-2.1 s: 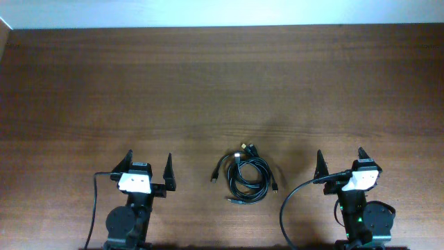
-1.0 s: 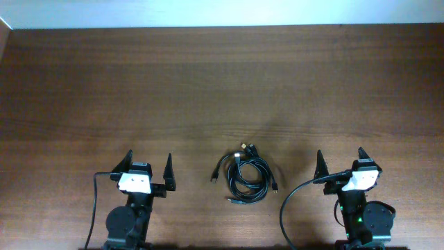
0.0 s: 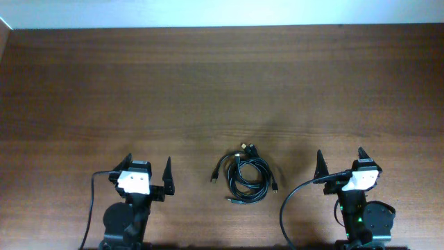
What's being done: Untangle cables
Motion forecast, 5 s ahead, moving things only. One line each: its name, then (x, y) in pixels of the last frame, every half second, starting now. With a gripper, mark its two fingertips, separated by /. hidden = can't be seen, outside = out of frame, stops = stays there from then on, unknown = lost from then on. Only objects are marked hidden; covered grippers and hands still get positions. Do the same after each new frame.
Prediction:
tangled black cables: (246, 174) (246, 174) (246, 174) (246, 174) (246, 174) (246, 174) (245, 174) (241, 170) (227, 152) (210, 132) (206, 133)
robot's left gripper: (132, 154)/(169, 158) (154, 145)/(187, 155) (198, 151)/(222, 176) (213, 159)/(235, 183) (224, 157)/(247, 179) (222, 149)/(246, 168) (232, 159)/(244, 169) (236, 163)/(238, 165) (214, 134)/(217, 136) (187, 124)/(191, 124) (187, 126)/(190, 127)
robot's right gripper: (320, 151)/(357, 149) (320, 151)/(357, 149) (320, 151)/(358, 149) (320, 151)/(358, 149) (320, 151)/(358, 149) (320, 151)/(358, 149) (320, 151)/(358, 149) (320, 151)/(358, 149) (320, 151)/(358, 149) (320, 151)/(358, 149) (296, 163)/(328, 148)

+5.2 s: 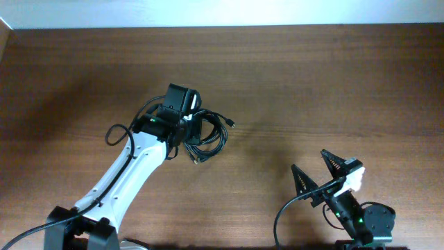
tangled black cables: (204, 133) (217, 137) (228, 139) (233, 139) (238, 139) (241, 138) (231, 136) (222, 138) (230, 138) (244, 137) (232, 145)
robot's left gripper: (187, 127)/(191, 127) (214, 133)/(217, 135) (210, 128)/(214, 129) (220, 132)/(224, 132) (222, 132)/(225, 132) (226, 133)/(230, 134) (213, 141)/(216, 139) (202, 152)/(205, 149) (191, 129)/(194, 129) (223, 129)/(227, 129) (201, 137)/(204, 135)
robot's right gripper: (294, 165)/(321, 151) (278, 145)/(296, 134) (260, 154)/(265, 143) (247, 148)/(256, 140) (249, 147)/(256, 141) (254, 142)/(254, 142) (245, 143)/(245, 143) (258, 138)/(258, 138) (246, 160)/(251, 143) (245, 158)/(247, 148) (247, 153)/(247, 153)

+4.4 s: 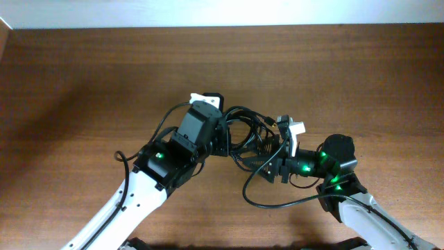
tangled black cables: (246, 135) (234, 144) (222, 152) (211, 159) (204, 163) (205, 158) (209, 147) (214, 137) (223, 131) (232, 127) (230, 130)
robot's left gripper: (222, 129)/(226, 129) (206, 135)/(210, 134) (202, 141)/(205, 139) (195, 130)/(198, 130) (170, 150)/(203, 141) (177, 163)/(192, 159) (187, 166)/(192, 164) (199, 137)/(199, 137) (208, 116)/(208, 116) (221, 117)/(221, 117) (204, 119)/(227, 124)
robot's right gripper: (244, 161)/(248, 146) (247, 152)/(247, 152) (248, 151)/(253, 142) (248, 146)/(257, 140) (248, 147)/(258, 140) (248, 147)/(258, 140) (248, 147)/(258, 139) (246, 156)/(253, 144) (243, 141)/(253, 129) (243, 138)/(243, 137) (240, 142)/(240, 142)

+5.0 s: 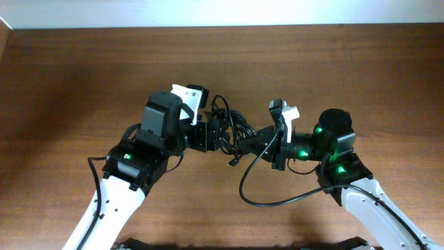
tangled black cables: (230, 130) (226, 127) (222, 124) (213, 120) (191, 113) (202, 124) (217, 131) (231, 138) (229, 145) (223, 147) (238, 150)
robot's left gripper: (203, 118)/(227, 124) (218, 123)/(218, 123) (193, 115)/(194, 115) (205, 119)/(205, 119) (176, 109)/(176, 109) (190, 121)/(190, 121) (224, 136)/(224, 136) (231, 137)/(231, 137) (214, 136)/(215, 136) (214, 147)/(214, 147) (238, 144)/(238, 144)
robot's right gripper: (240, 142)/(240, 141) (239, 150)/(239, 144) (227, 163)/(235, 141) (232, 152)/(232, 152) (233, 158)/(248, 142) (225, 157)/(234, 134) (227, 158)/(237, 137) (229, 153)/(244, 136) (236, 142)/(236, 142) (255, 132)/(267, 118) (256, 142)/(267, 134)

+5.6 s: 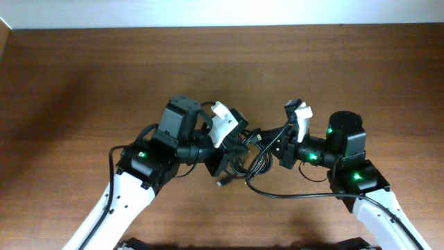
tangled black cables: (248, 156) (248, 142) (247, 128) (239, 135) (235, 147) (230, 158) (230, 159) (236, 149) (240, 140) (238, 139) (240, 136)
robot's left gripper: (247, 151)/(247, 151) (243, 166)/(243, 166) (247, 117)/(247, 117) (195, 95)/(210, 103) (192, 128)/(213, 168) (199, 107)/(212, 148) (214, 132)/(214, 132) (190, 126)/(190, 126) (225, 124)/(225, 124) (226, 123)/(227, 124) (223, 149)/(224, 149)
robot's right gripper: (259, 134)/(259, 134) (280, 114)/(294, 111) (259, 139)/(262, 135) (255, 148)/(255, 148) (256, 160)/(256, 160) (249, 173)/(249, 172) (253, 192)/(241, 154) (241, 140)/(252, 119) (235, 159)/(239, 135) (229, 153)/(229, 153) (279, 121)/(279, 121)

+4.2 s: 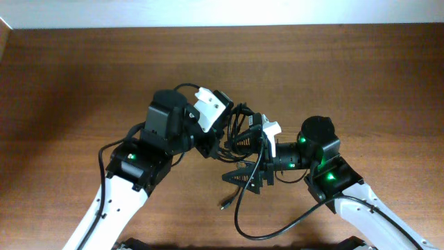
tangled black cables: (237, 140) (239, 138) (241, 135) (241, 139) (243, 147) (254, 158) (261, 155) (268, 147) (275, 139) (293, 142) (265, 160)
robot's left gripper: (229, 120)/(229, 121) (219, 129)/(219, 129) (222, 147)/(222, 148) (213, 136)/(213, 136) (212, 134)/(213, 134) (230, 142)/(230, 142) (214, 146)/(214, 147) (196, 137)/(196, 137) (225, 131)/(225, 131) (238, 150)/(238, 150) (229, 149)/(229, 149)
robot's right gripper: (224, 176)/(225, 146) (254, 130)/(254, 130) (278, 129)/(278, 129) (278, 129)/(292, 123) (282, 119)/(293, 111) (274, 157)/(283, 131) (286, 116)/(286, 116) (323, 114)/(323, 114) (302, 122)/(302, 122) (345, 111)/(347, 110) (335, 120)/(339, 119)

